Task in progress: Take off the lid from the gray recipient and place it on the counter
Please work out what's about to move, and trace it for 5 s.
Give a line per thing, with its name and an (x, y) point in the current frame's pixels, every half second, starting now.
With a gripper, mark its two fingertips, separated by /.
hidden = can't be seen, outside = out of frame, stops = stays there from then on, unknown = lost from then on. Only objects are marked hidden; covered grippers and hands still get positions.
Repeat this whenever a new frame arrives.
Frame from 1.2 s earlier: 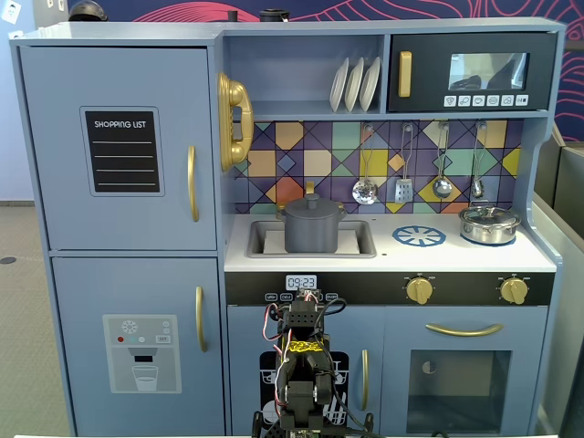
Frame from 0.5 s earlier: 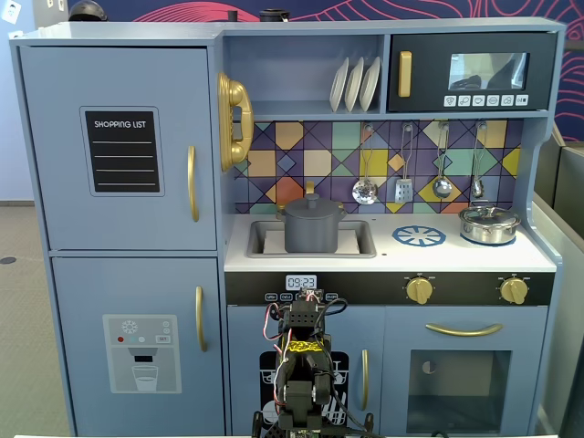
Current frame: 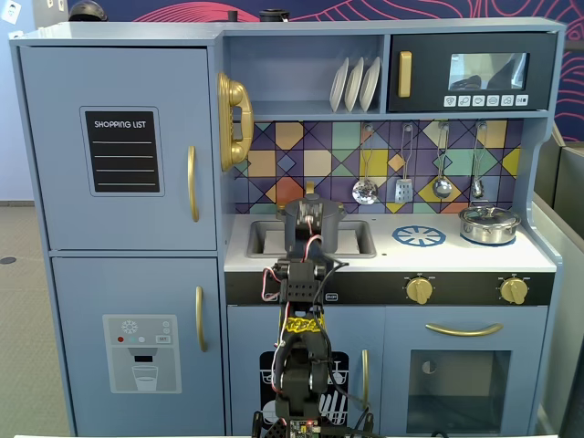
gray pot lid: (312, 206) (312, 206) (312, 206) (312, 206) (312, 206) (312, 192) (370, 196) (408, 228) (413, 243) stops
black robot gripper: (306, 232)/(318, 232) (304, 218)/(323, 217) (303, 204)/(328, 203) (304, 198)/(327, 197) (305, 196)/(319, 196) (306, 184)/(318, 184) (363, 186)/(374, 188) (401, 217)/(412, 220) (407, 232)/(419, 235) (395, 229)/(411, 230) (380, 223)/(401, 223)

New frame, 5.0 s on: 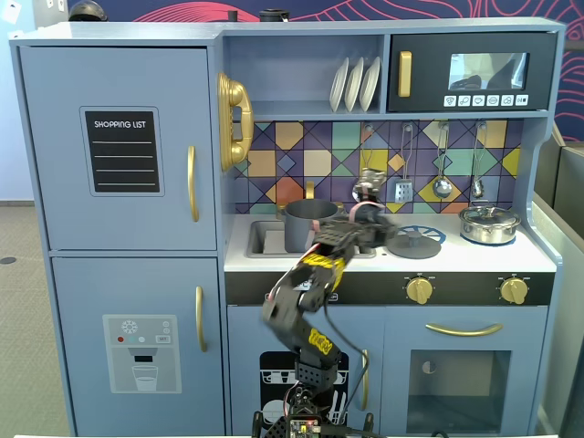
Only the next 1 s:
black robot gripper: (380, 223)/(401, 223) (309, 281)/(340, 276) (302, 319)/(312, 319)

